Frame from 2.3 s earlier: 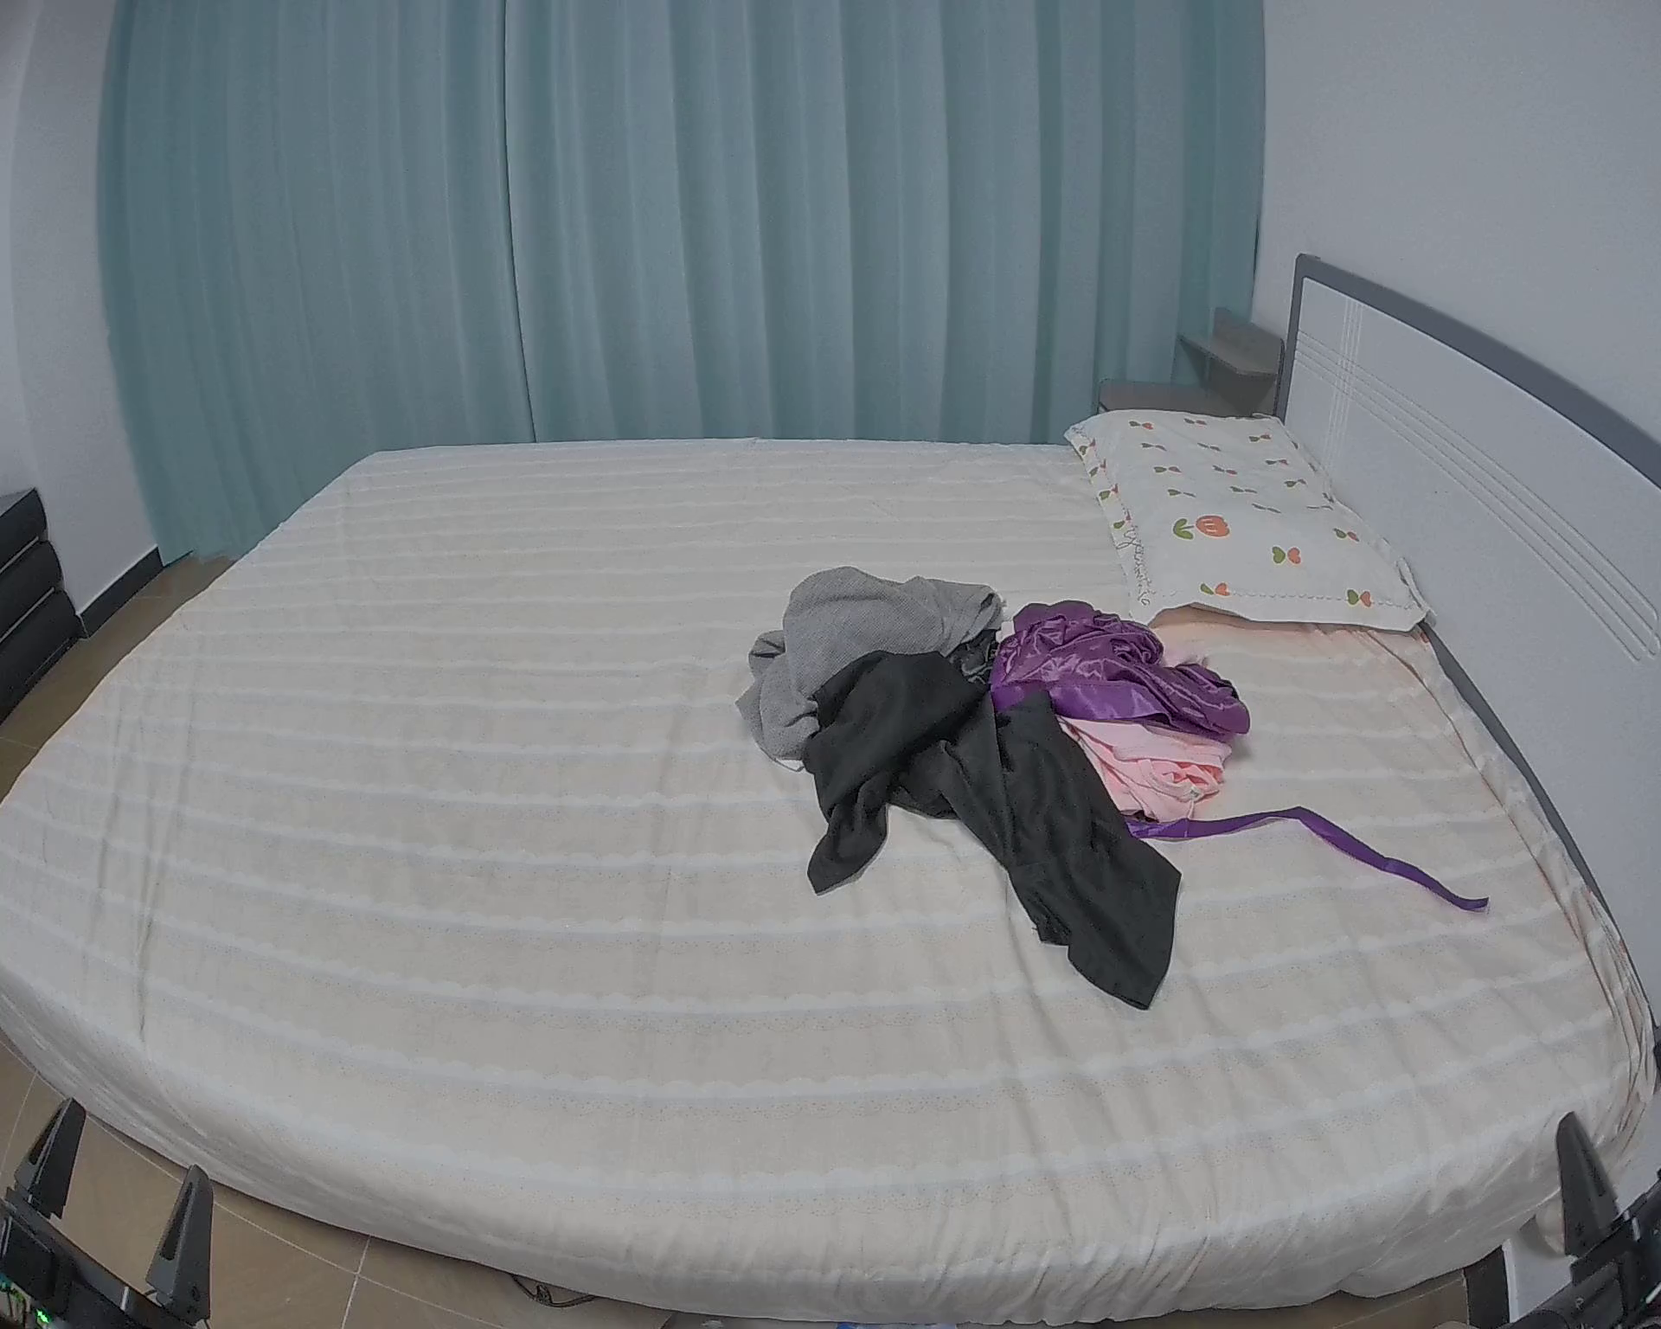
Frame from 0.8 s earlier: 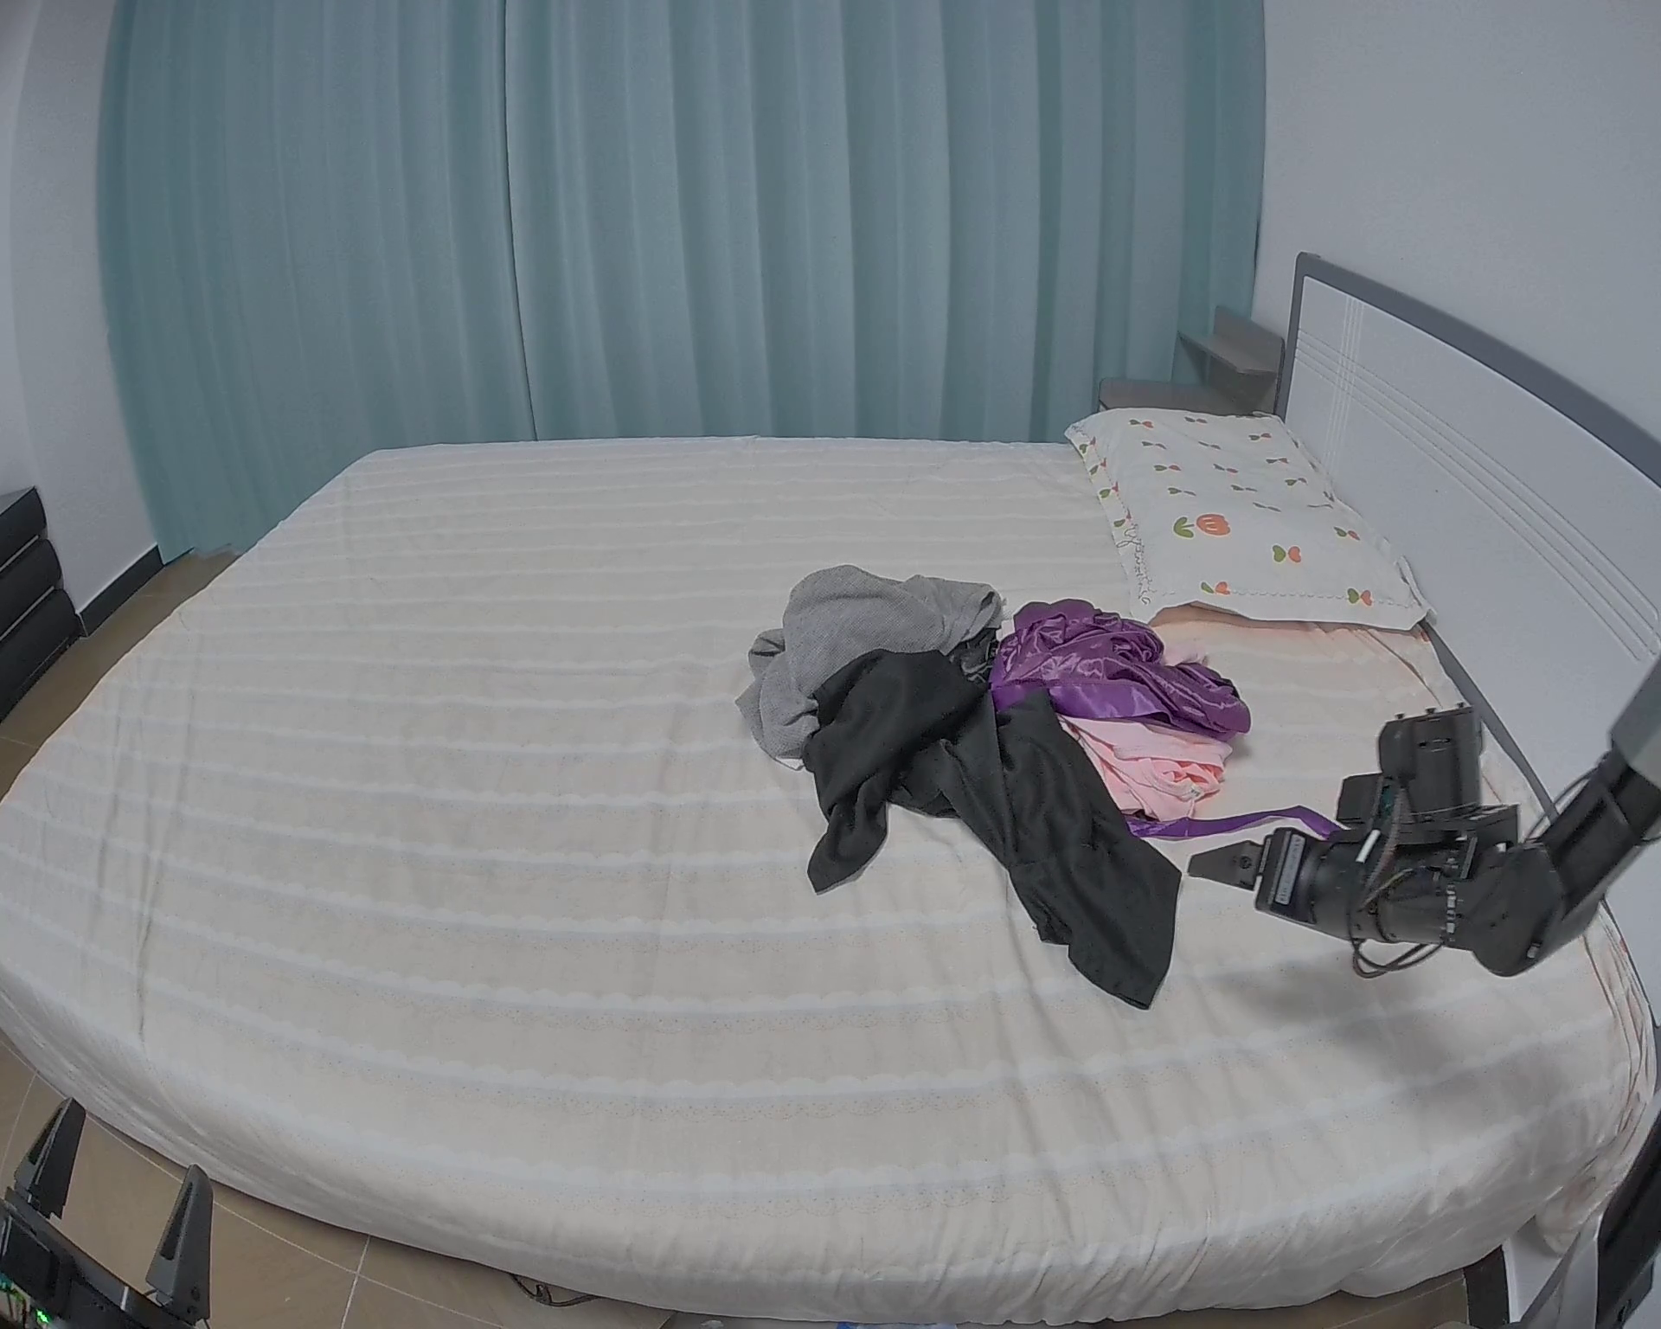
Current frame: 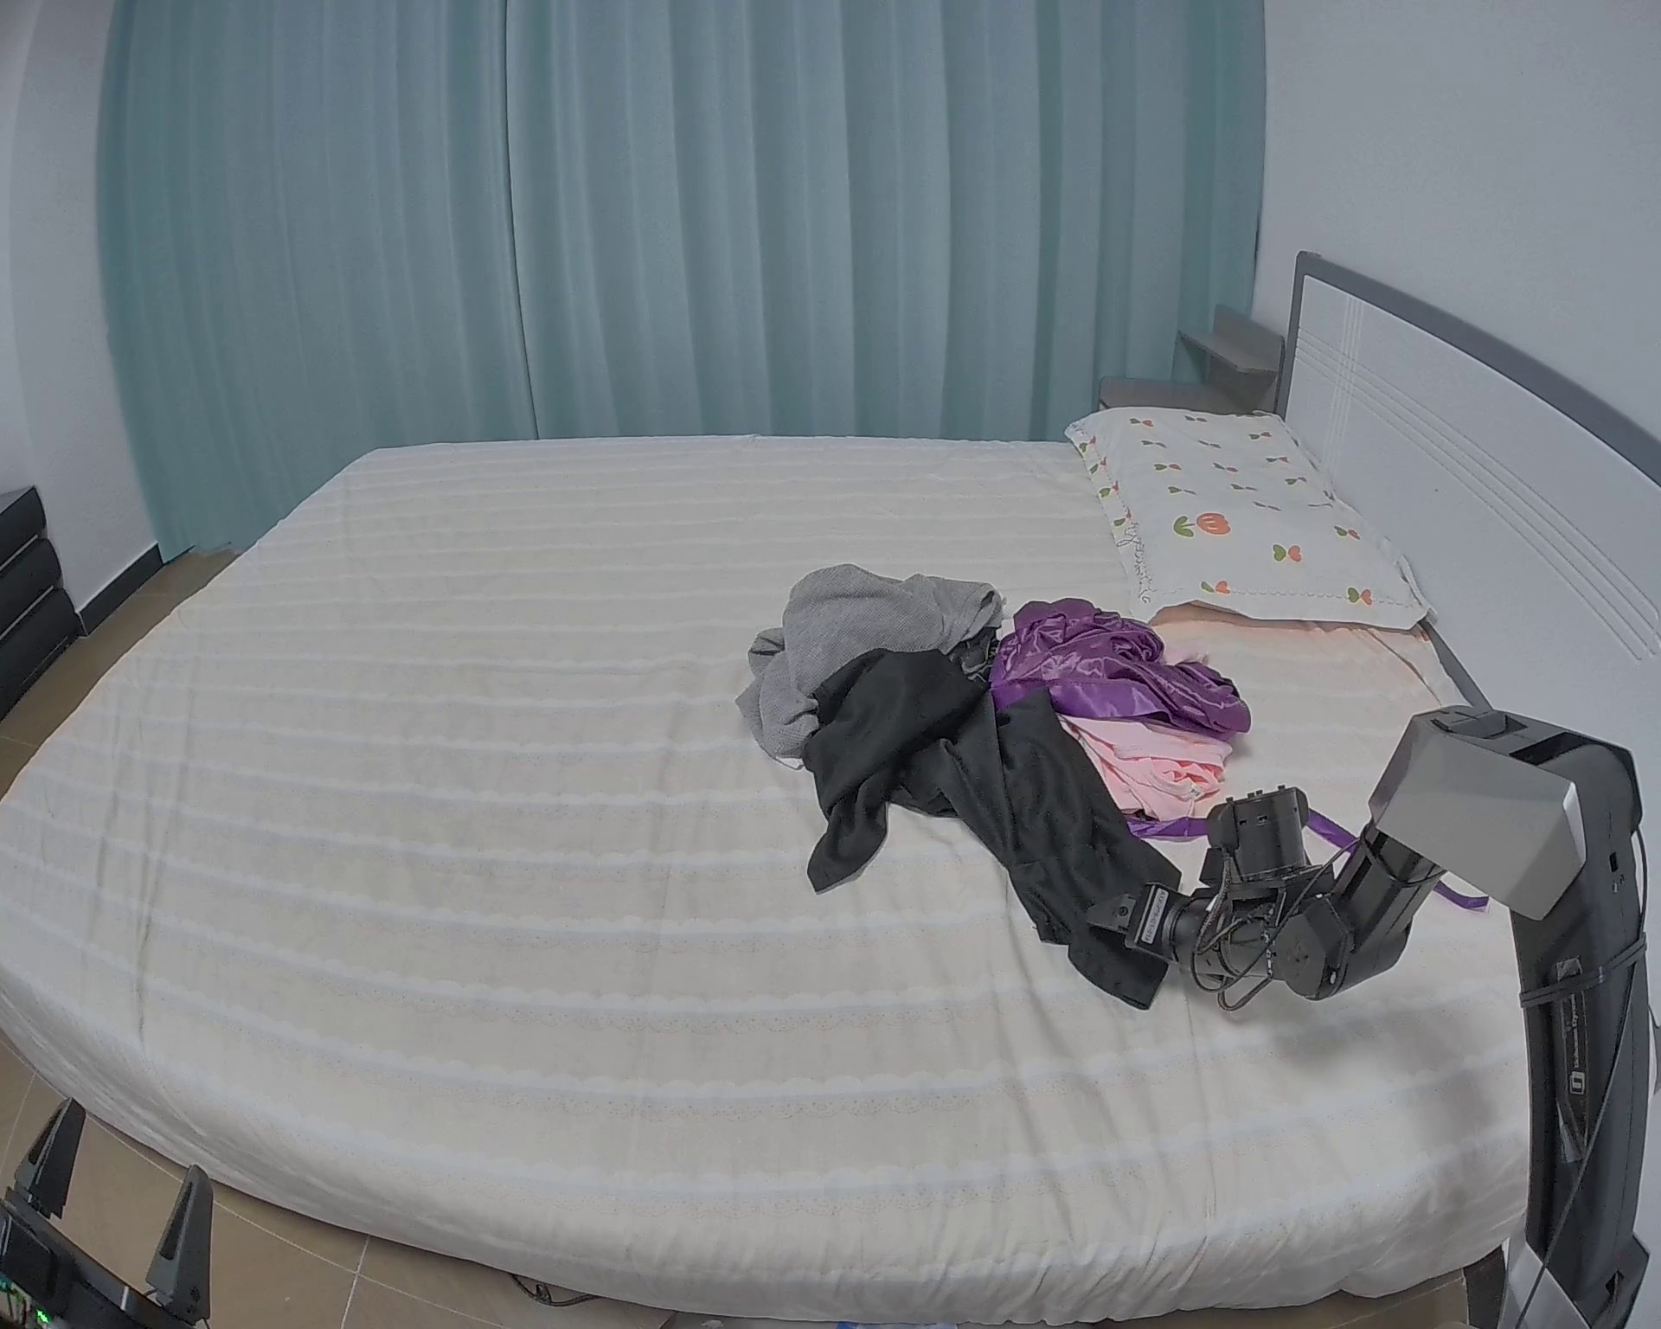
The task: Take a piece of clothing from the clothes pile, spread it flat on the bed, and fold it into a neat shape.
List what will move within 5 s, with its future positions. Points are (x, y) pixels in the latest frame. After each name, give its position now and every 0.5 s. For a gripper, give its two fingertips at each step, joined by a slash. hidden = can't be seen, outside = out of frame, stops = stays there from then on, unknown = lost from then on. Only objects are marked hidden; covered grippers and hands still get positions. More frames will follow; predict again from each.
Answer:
black T-shirt: (994, 797) (996, 797) (996, 791) (1002, 777) (1029, 766) (1052, 756) (1056, 750) (1056, 749) (1052, 745) (1064, 747) (1056, 824)
robot's left gripper: (82, 1107)/(200, 1172) (82, 1107)/(200, 1172) (82, 1106)/(200, 1172) (85, 1106)/(205, 1177) outside/(73, 1042) (231, 929)/(342, 980) (488, 947)/(612, 979) (685, 941)/(804, 964) (762, 919)/(874, 938) (811, 910)/(910, 927) (809, 905)/(817, 906)
robot's right gripper: (1087, 922)/(1163, 954) (1137, 931)/(1143, 933) (1155, 881)/(1160, 884) (1187, 738)/(1190, 743) (1206, 611)/(1208, 617) (1216, 536)/(1217, 543) (1215, 514)/(1216, 522) (1211, 511)/(1212, 518) (1182, 492)/(1182, 500) (1196, 477)/(1196, 485) (1215, 547)/(1217, 554)

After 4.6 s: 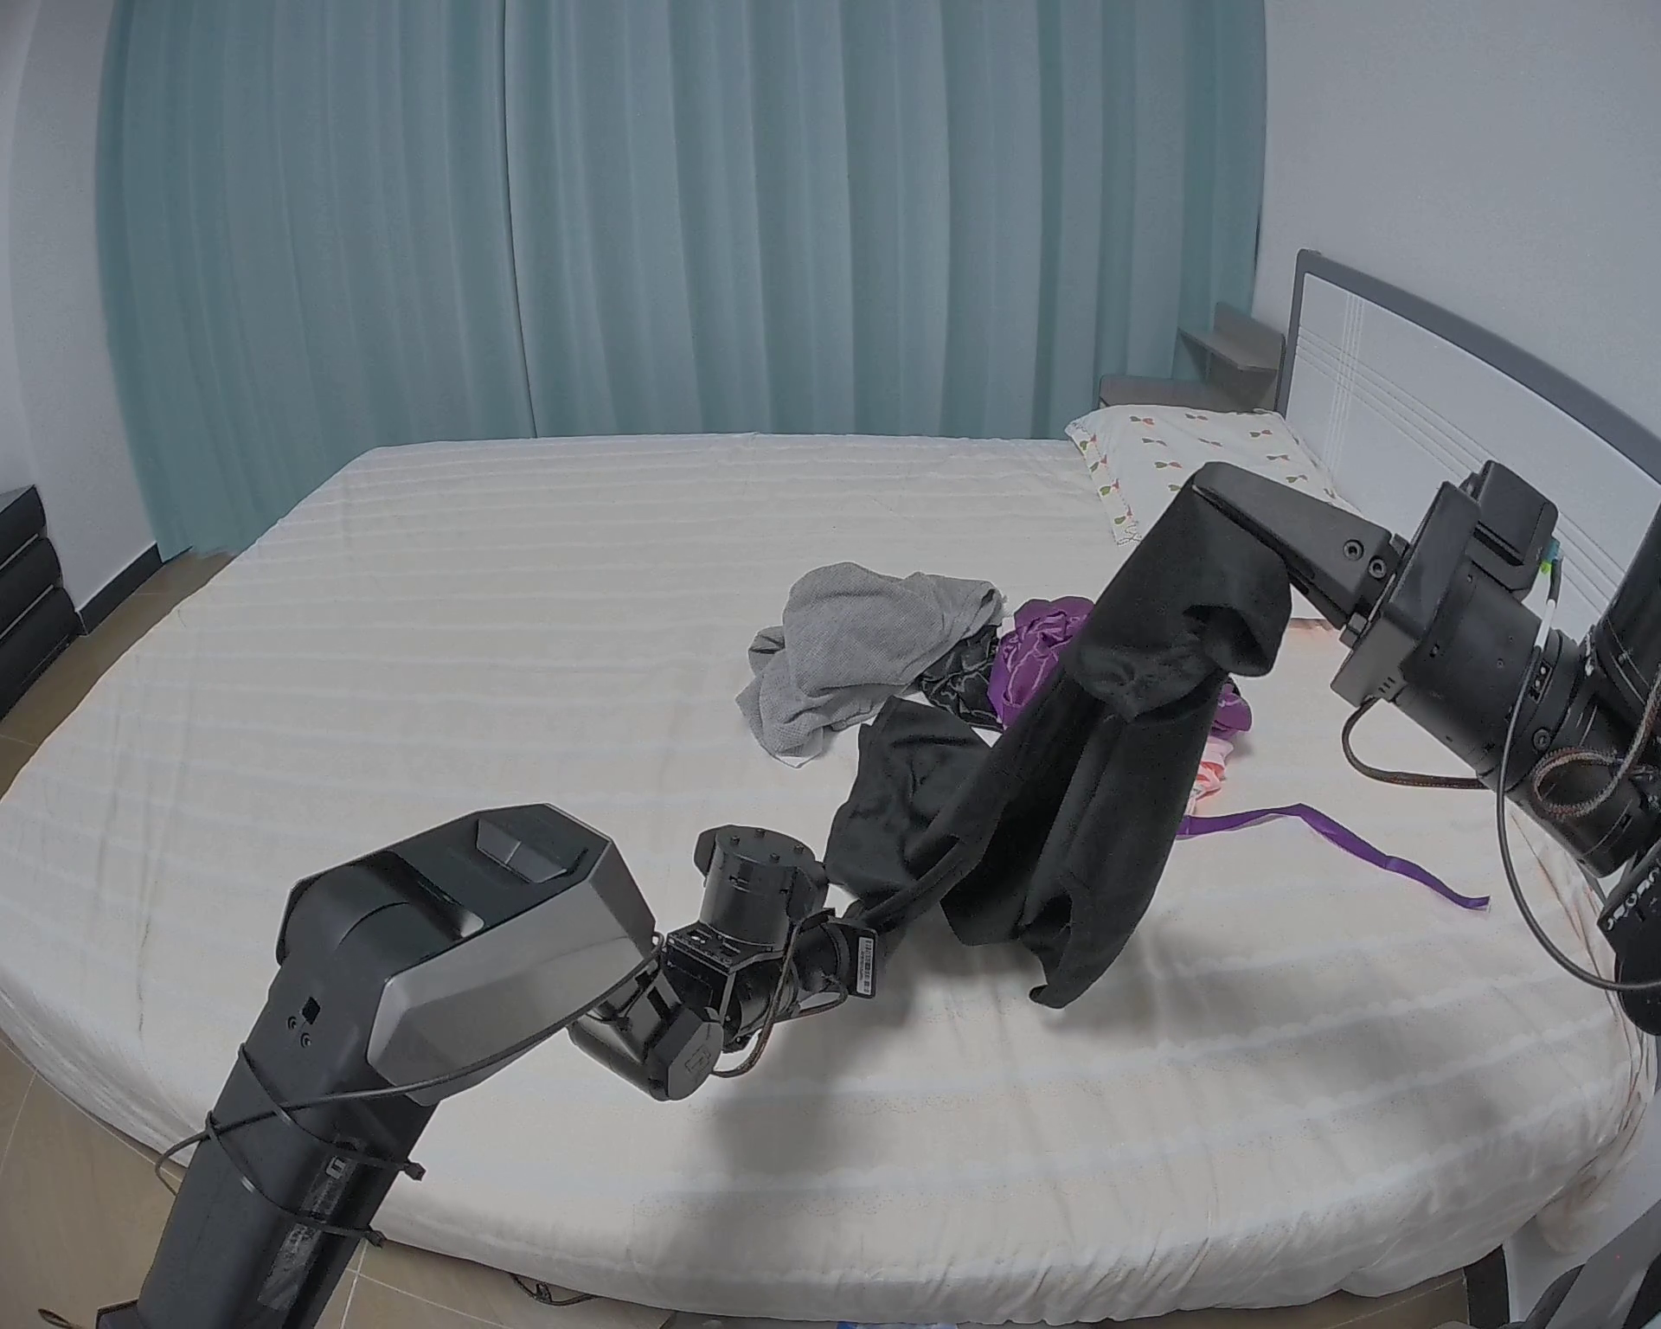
black T-shirt: (1067, 748) (1054, 844) (1036, 766) (995, 782) (948, 822) (901, 862) (915, 869) (930, 877) (945, 885) (960, 893) (959, 896)
robot's left gripper: (828, 914)/(896, 925) (792, 890)/(800, 890) (670, 677)/(679, 673) (620, 804)/(627, 798) (618, 893)/(625, 888) (604, 888)/(610, 882) (595, 868)/(602, 862) (586, 850)/(593, 844) (575, 835)/(582, 829) (567, 826)/(574, 820) (561, 822)/(567, 816)
robot's right gripper: (1207, 480)/(1208, 488) (1214, 567)/(1217, 573) (1252, 426)/(1256, 433) (1166, 700)/(1170, 705) (1130, 791)/(1135, 796) (1140, 784)/(1145, 789) (1150, 766)/(1155, 771) (1157, 752)/(1162, 757) stops

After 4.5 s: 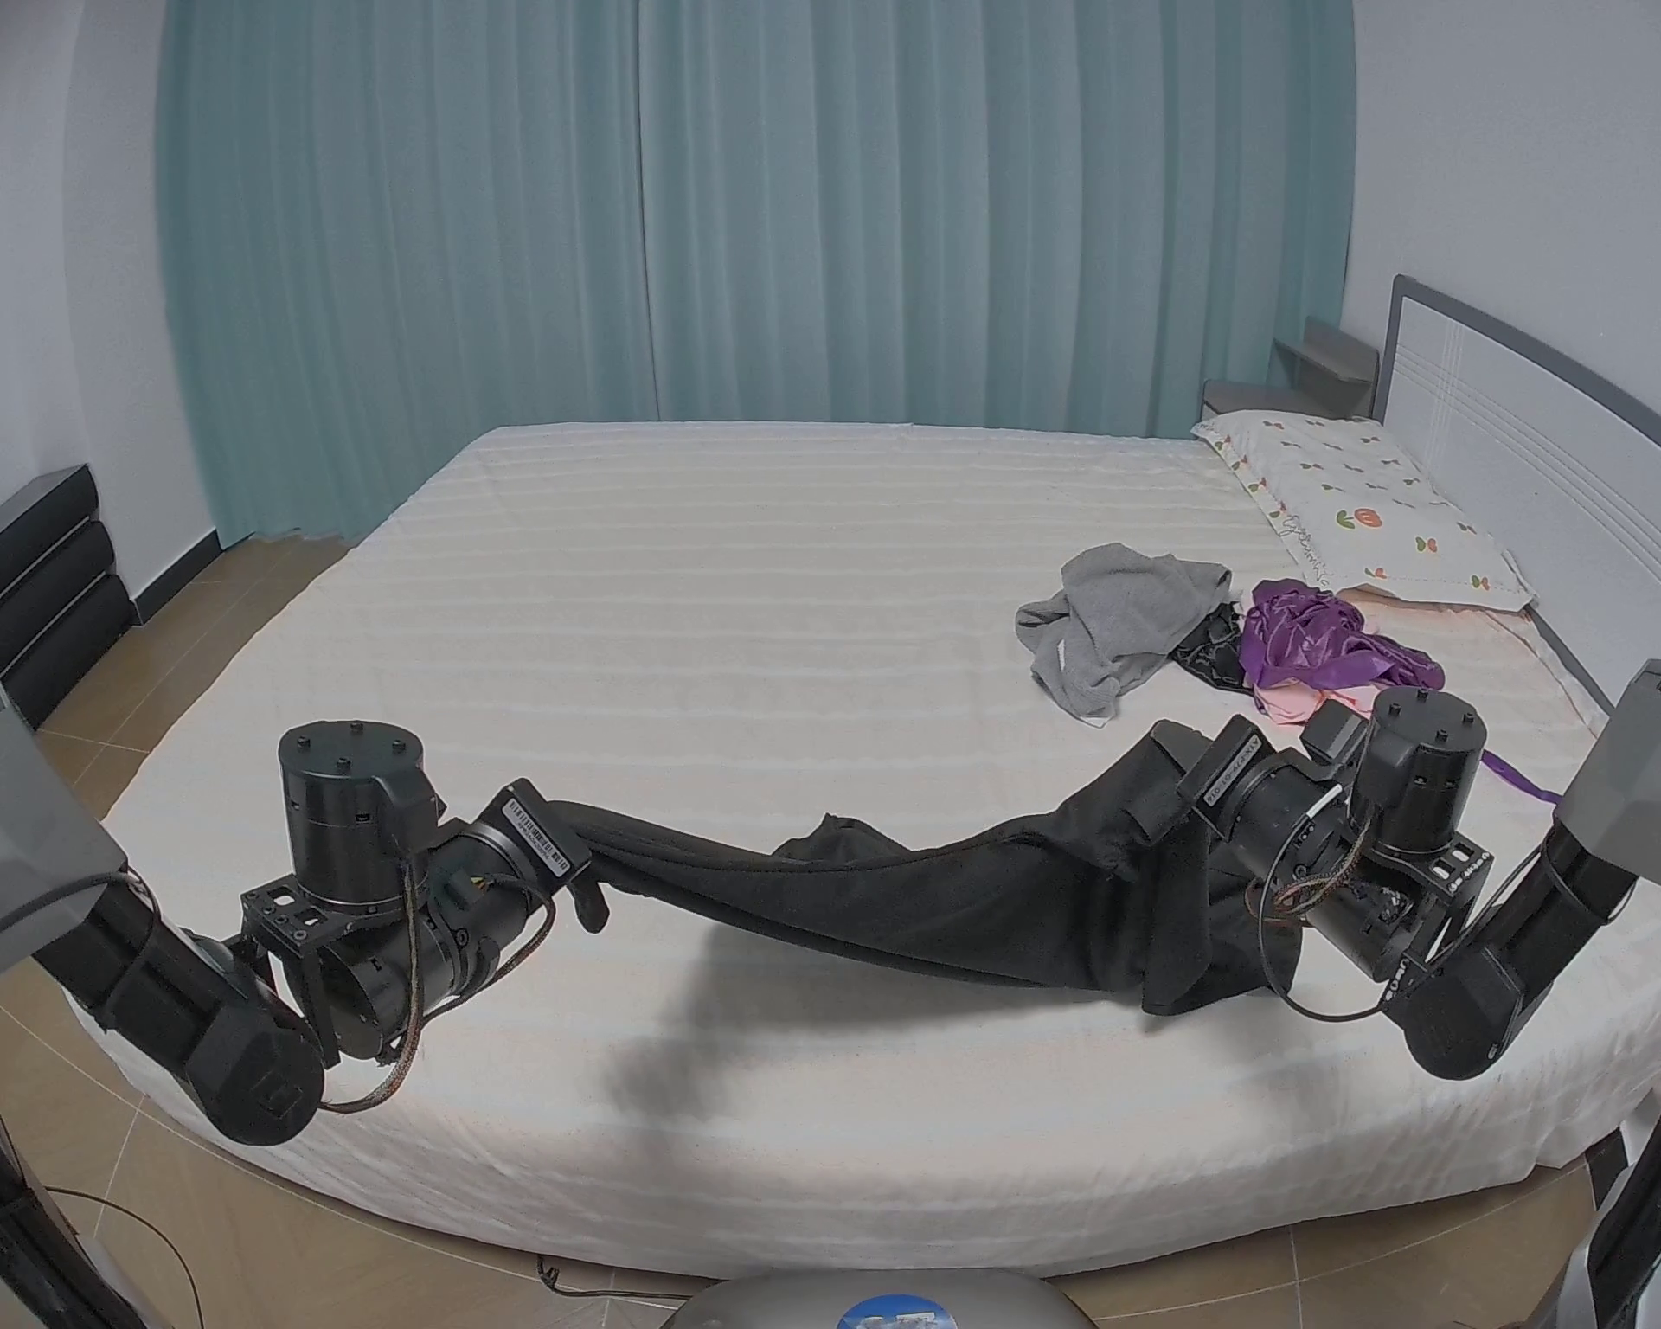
black T-shirt: (960, 893) (959, 896) (957, 900) (955, 903) (931, 761) (914, 741) (893, 844) (879, 920) (869, 943) (869, 957) (873, 963)
robot's left gripper: (567, 826)/(574, 820) (561, 822)/(567, 816) (565, 825)/(571, 819) (535, 862)/(542, 856) (459, 737)/(466, 729) (488, 553)/(495, 544) (559, 636)/(565, 630) (607, 719)/(612, 714) (590, 780)/(666, 712) (547, 775)/(618, 706) (563, 858)/(639, 791)
robot's right gripper: (1161, 735)/(1166, 740) (1161, 739)/(1165, 744) (1190, 766)/(1195, 771) (1274, 754)/(1277, 760) (1434, 518)/(1435, 527) (1385, 353)/(1388, 361) (1230, 496)/(1235, 502) (1183, 637)/(1188, 641) (1123, 680)/(1190, 735) (1143, 679)/(1205, 739) (1132, 745)/(1195, 802)

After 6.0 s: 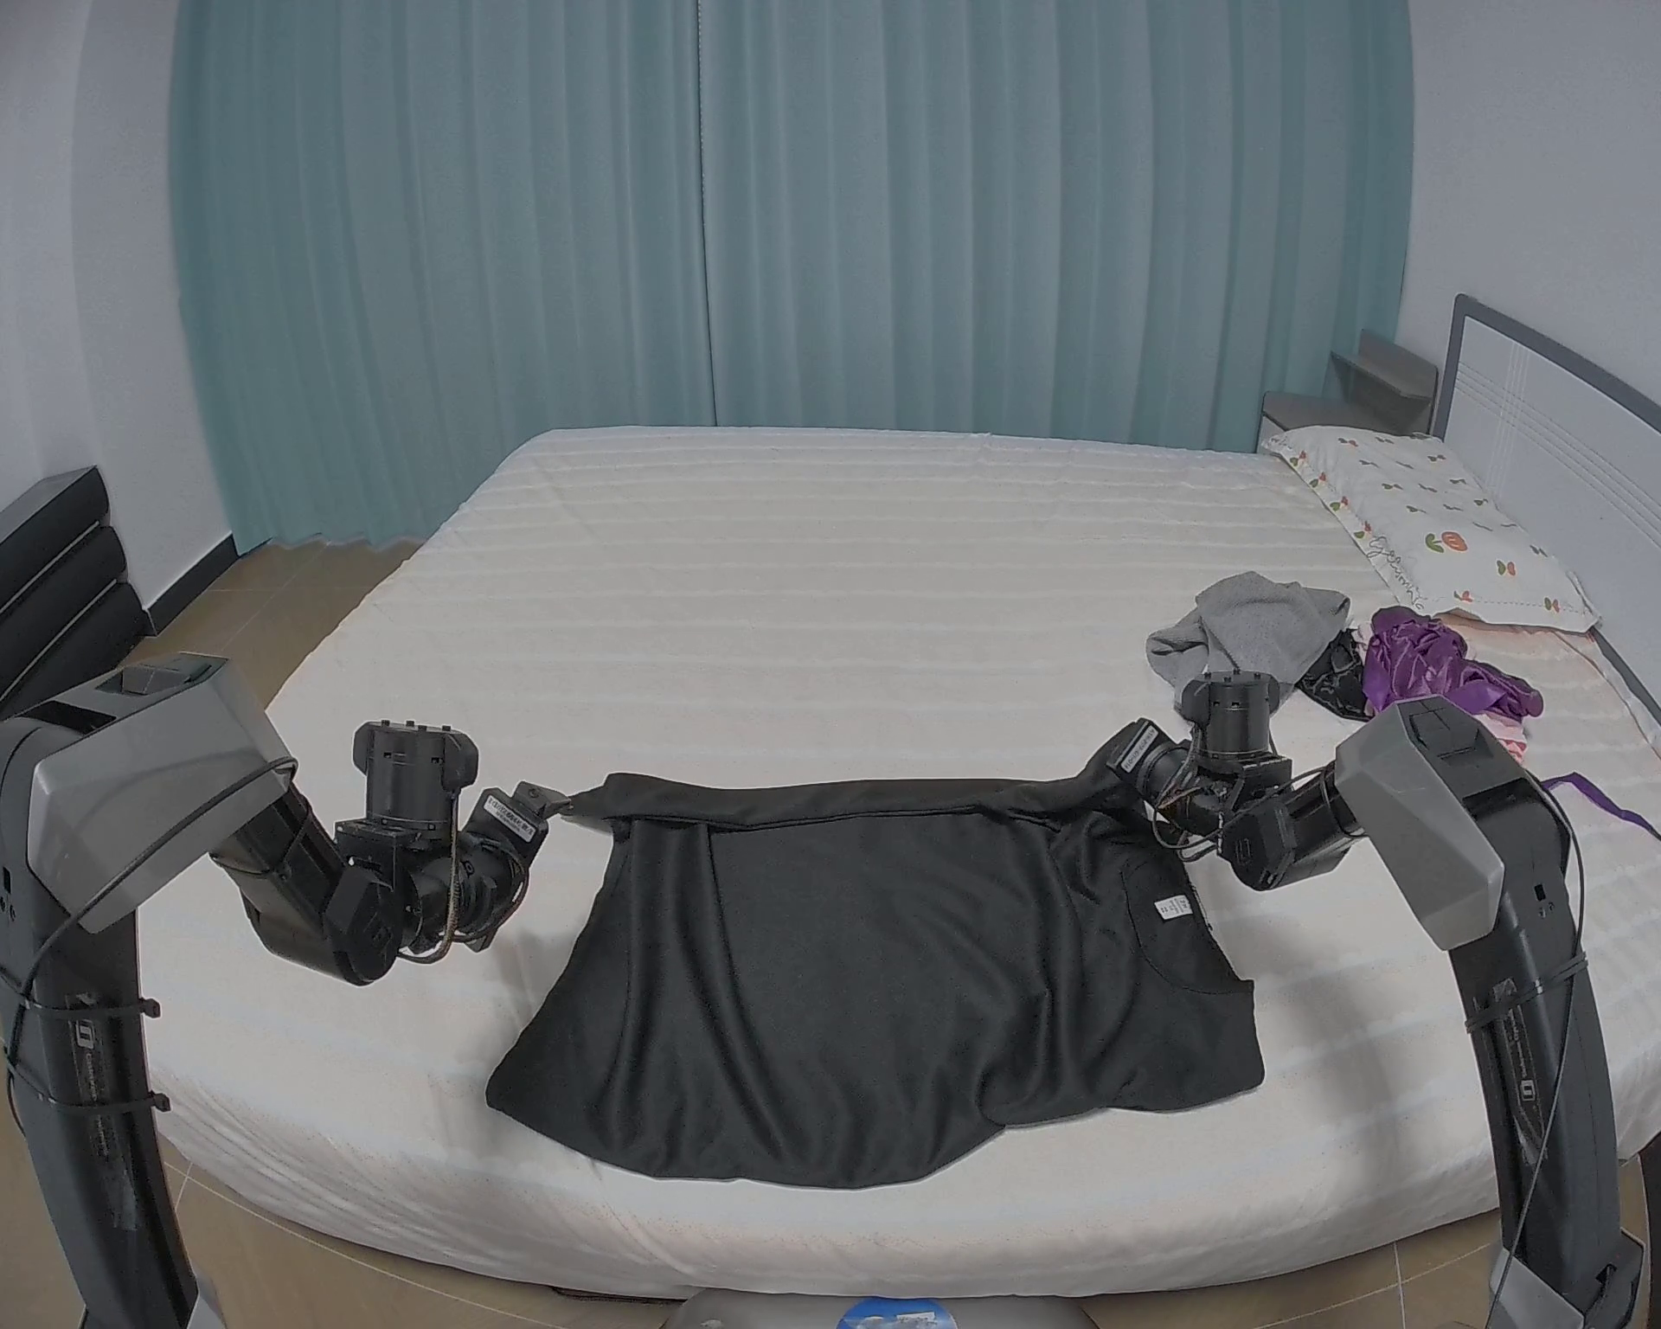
black T-shirt: (875, 963) (882, 953) (882, 955) (882, 955) (882, 922) (882, 893) (882, 888) (882, 886) (882, 879) (878, 867) (871, 846)
robot's left gripper: (512, 904)/(564, 807) (509, 914)/(560, 818) (507, 926)/(558, 831) (499, 940)/(553, 844) (499, 1024)/(566, 934) (483, 1045)/(565, 970) (505, 1018)/(586, 948) (533, 993)/(539, 988) (502, 964)/(508, 959) (493, 930)/(498, 925) (472, 910)/(476, 904)
robot's right gripper: (1119, 757)/(1129, 766) (1122, 683)/(1126, 686) (1099, 702)/(1162, 755) (1133, 780)/(1197, 835) (1201, 868)/(1256, 943) (1203, 885)/(1257, 960) (1193, 904)/(1249, 976) (1170, 949)/(1237, 1007) (1164, 967)/(1223, 1010) (1188, 928)/(1192, 931) (1167, 813)/(1170, 816)

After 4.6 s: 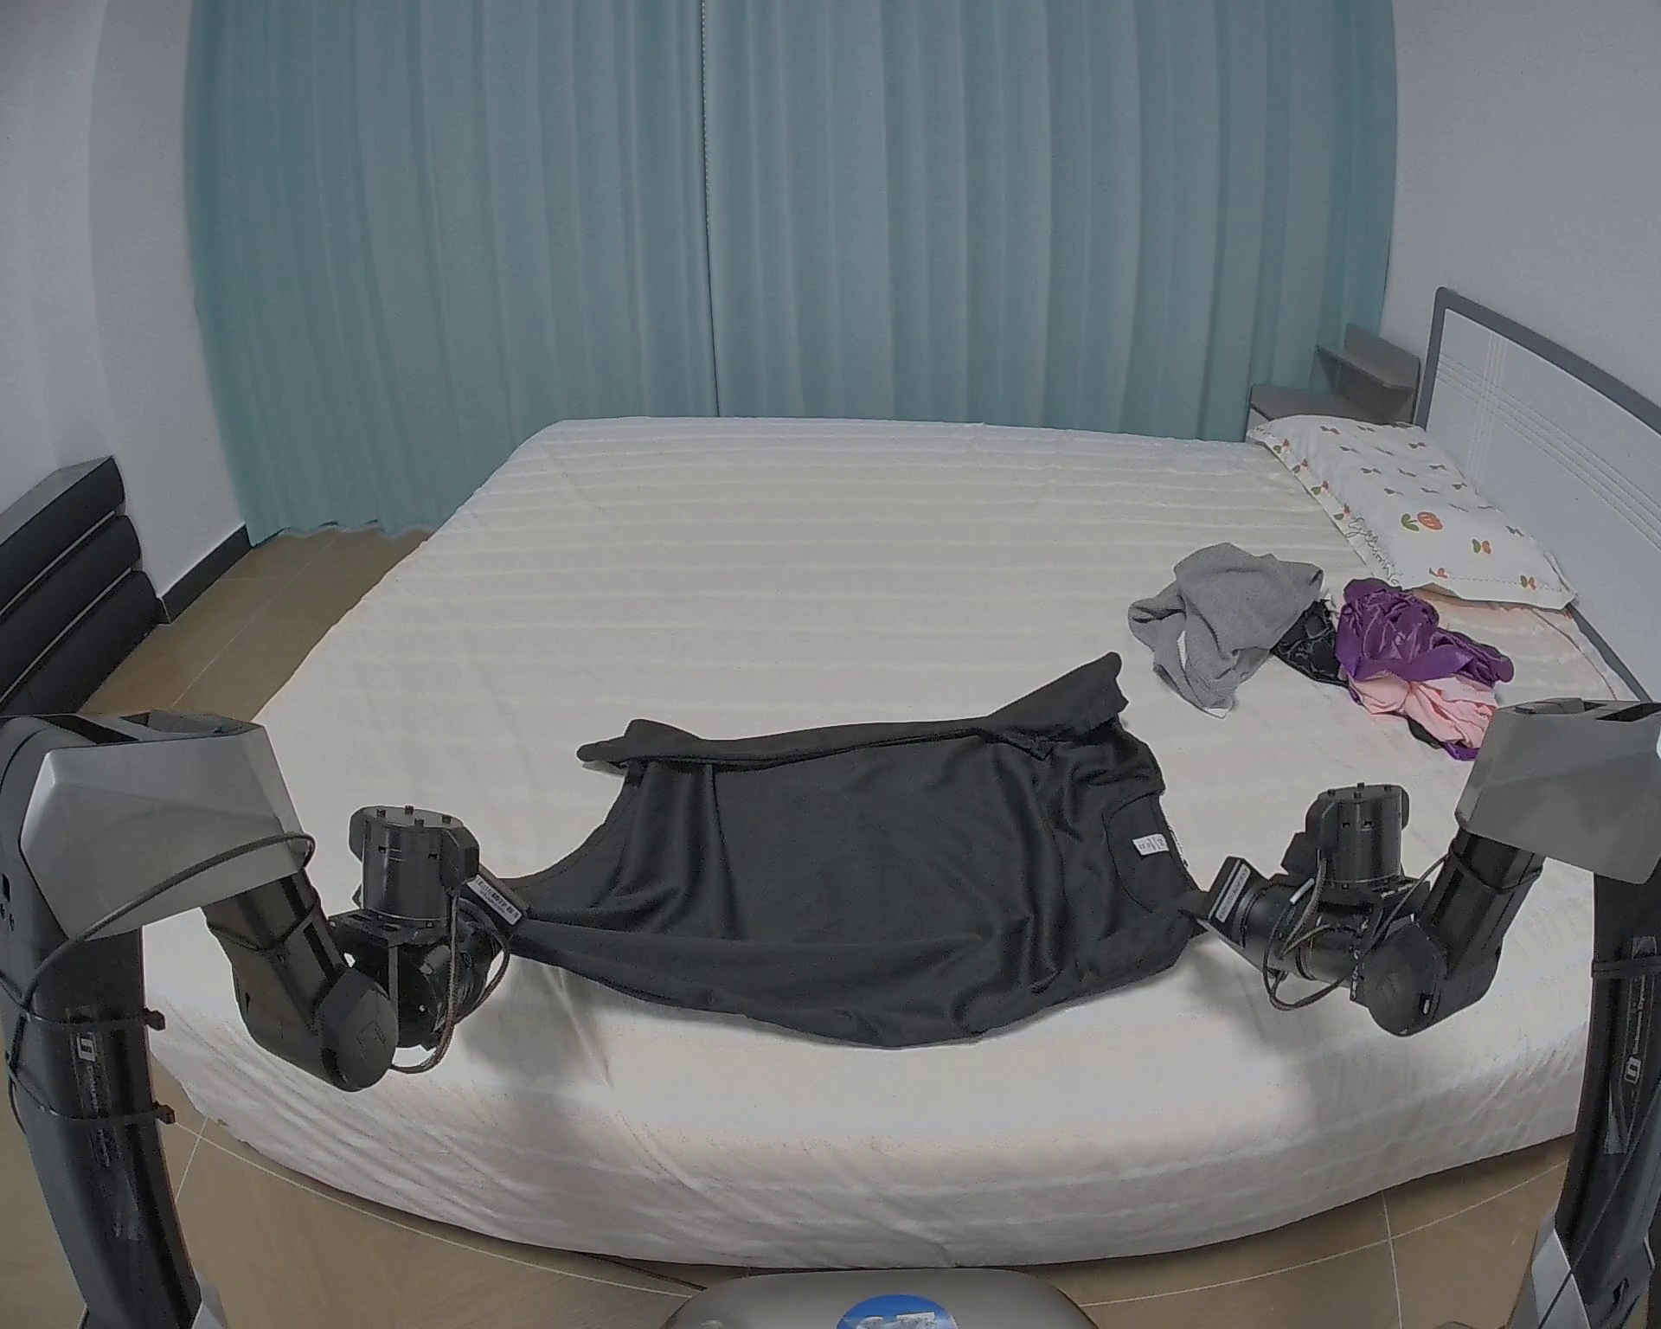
black T-shirt: (877, 864) (869, 841) (867, 838) (865, 838) (864, 838) (864, 838) (870, 850) (886, 883) (891, 917) stops
robot's left gripper: (486, 919)/(491, 913) (468, 909)/(472, 903) (466, 913)/(470, 907) (467, 919)/(471, 913) (467, 920)/(471, 914) (466, 920)/(470, 914) (462, 947)/(466, 941) (474, 983)/(480, 978) (485, 1010)/(491, 1006) stops
robot's right gripper: (1185, 905)/(1189, 908) (1159, 796)/(1162, 799) (1112, 756)/(1166, 810) (1112, 821)/(1174, 884) (1076, 851)/(1144, 909) (1091, 883)/(1102, 891) (1158, 894)/(1162, 897) (1235, 938)/(1239, 941) (1198, 955)/(1269, 995) (1141, 1021)/(1218, 1041) (1185, 1047)/(1190, 1048)

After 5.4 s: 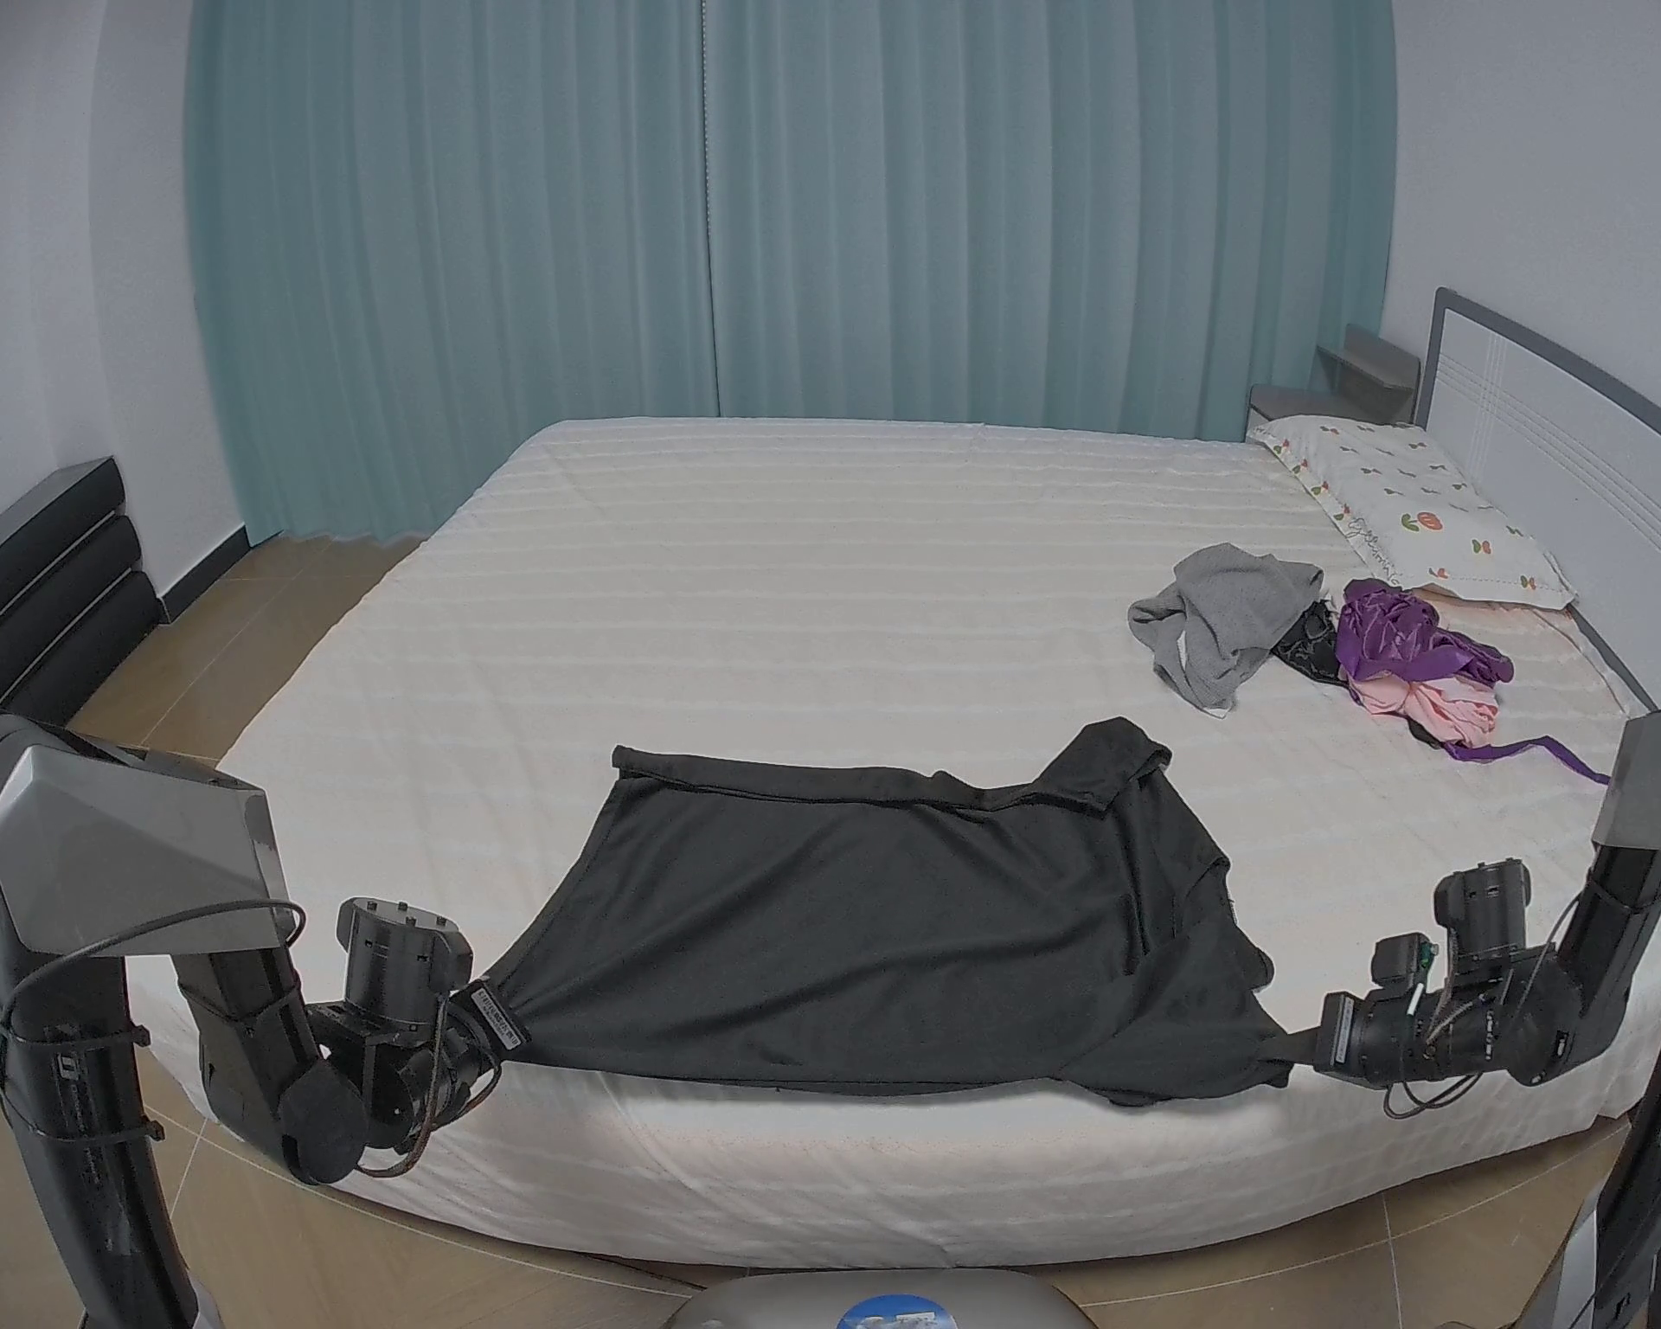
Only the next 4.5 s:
black T-shirt: (903, 929) (906, 963) (898, 979) (898, 979) (904, 975) (906, 976) (898, 981) (898, 981) (913, 983) (919, 994)
robot's left gripper: (480, 1026)/(487, 1022) (486, 1082)/(493, 1079) (503, 1103)/(510, 1100) (506, 1101)/(513, 1098) (503, 1106)/(510, 1103) (506, 1109)/(517, 1104) (466, 1094)/(564, 1040) (459, 1041)/(544, 968) stops
robot's right gripper: (1260, 1051)/(1264, 1052) (1297, 1109)/(1300, 1109) (1260, 1124)/(1295, 1126) (1210, 1040)/(1280, 1053) (1255, 1049)/(1259, 1049) (1283, 1064)/(1297, 1066) (1234, 997)/(1297, 1034) (1221, 978)/(1279, 1029) stops

